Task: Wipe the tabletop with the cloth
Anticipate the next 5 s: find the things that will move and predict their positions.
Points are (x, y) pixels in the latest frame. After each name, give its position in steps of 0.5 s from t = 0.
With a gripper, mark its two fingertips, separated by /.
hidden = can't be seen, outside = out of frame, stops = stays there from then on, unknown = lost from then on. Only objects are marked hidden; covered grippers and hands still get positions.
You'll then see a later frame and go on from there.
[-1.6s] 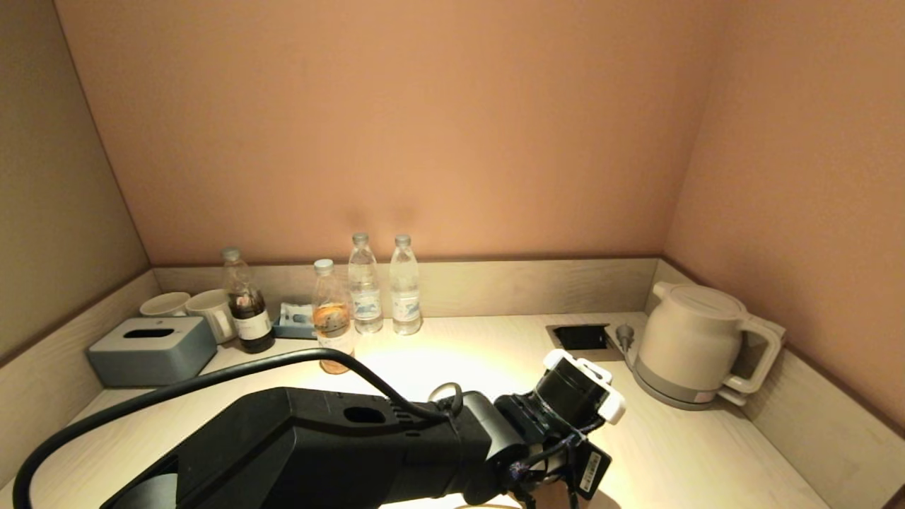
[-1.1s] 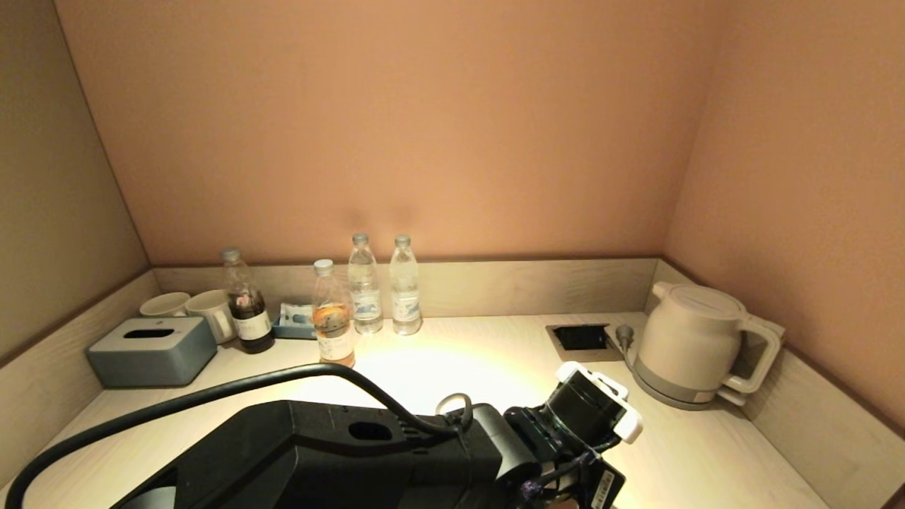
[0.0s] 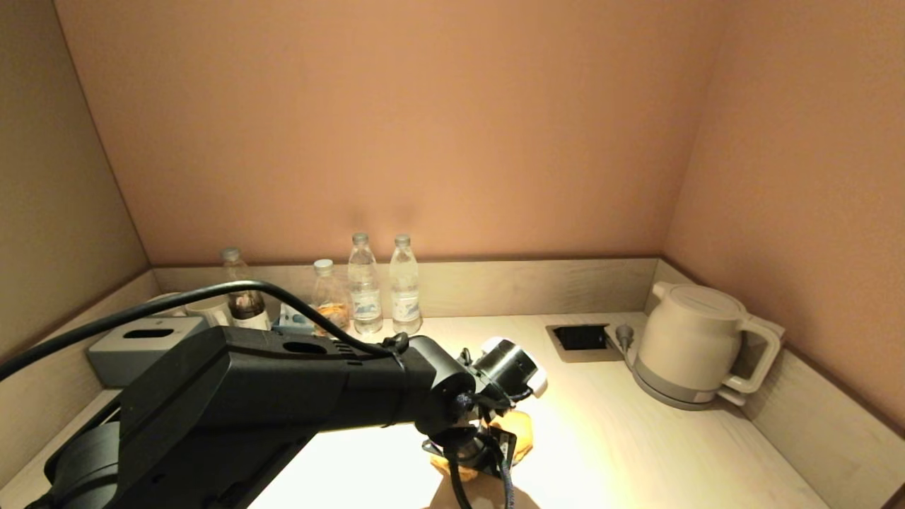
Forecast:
orange cloth: (484, 445) (451, 456) (418, 467) (386, 481) hidden (417, 506) (455, 496) (495, 476) (523, 451) (573, 405) (574, 416)
robot's left gripper: (489, 445)/(492, 446) (441, 436)/(444, 436) (412, 452)/(415, 452) (383, 487)/(386, 488) outside (469, 486)/(473, 488) (494, 453)/(497, 454) (533, 420)/(536, 422) (565, 387)/(569, 388) (606, 329)/(610, 331) (591, 371)/(594, 372)

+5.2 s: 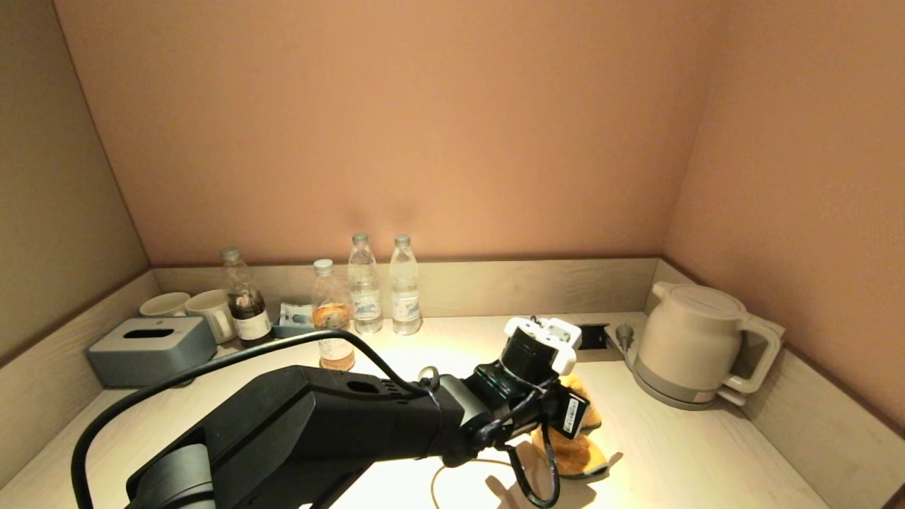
orange cloth: (564, 431) (563, 432) (561, 433) (559, 434) (537, 425) (491, 419) (431, 416) (366, 412) (316, 407) (279, 410) (281, 414)
robot's left gripper: (579, 379)/(582, 381) (545, 386)/(548, 387) (543, 399)/(545, 400) (542, 407)/(544, 408) (511, 413)/(514, 414) (467, 407)/(469, 409) (415, 402)/(417, 404) (339, 379)/(341, 380) (285, 381)/(287, 382) (236, 393)/(238, 394) (264, 402)/(267, 403)

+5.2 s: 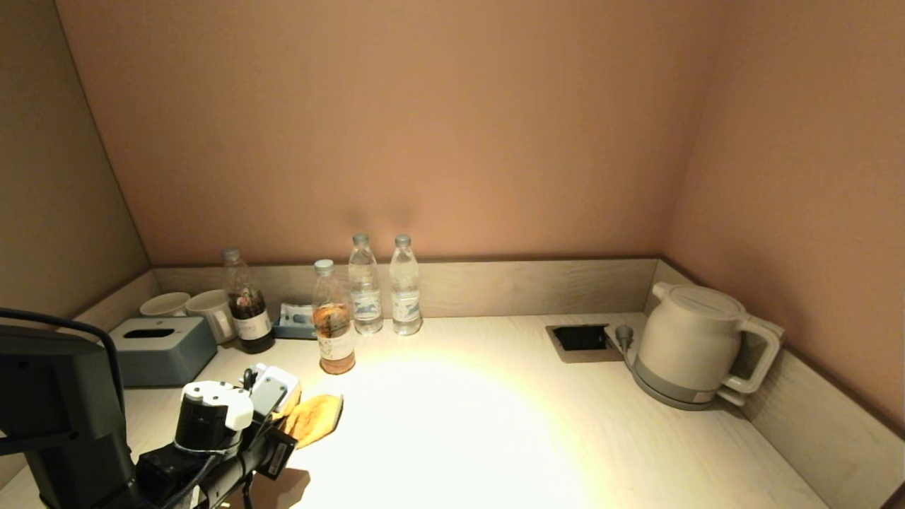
orange cloth: (293, 416) (338, 438) (348, 459) (355, 480) (331, 489) (240, 468) (151, 410) (75, 346) (53, 278) (47, 308) (31, 374)
robot's left gripper: (284, 401)/(286, 402) (354, 423)/(356, 425) (424, 476)/(426, 479) (397, 486)/(400, 488) (283, 471)/(286, 472) (185, 454)/(188, 454) (131, 370)/(135, 370) (34, 292)/(39, 292) (18, 244)/(23, 243) (28, 225)/(33, 225) (9, 300)/(14, 299)

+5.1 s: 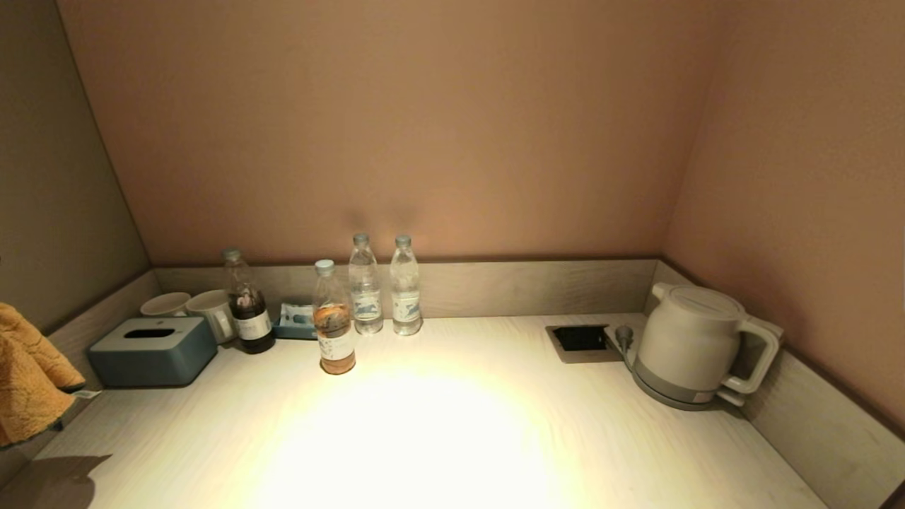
orange cloth: (28, 376) (40, 404) (61, 423) (78, 432) stops
robot's left gripper: (9, 304)/(13, 303) (35, 341)/(39, 340) (65, 365)/(68, 364) (91, 377)/(95, 376) (78, 383)/(125, 371) (49, 355)/(120, 338) (11, 296)/(74, 287) outside outside outside outside

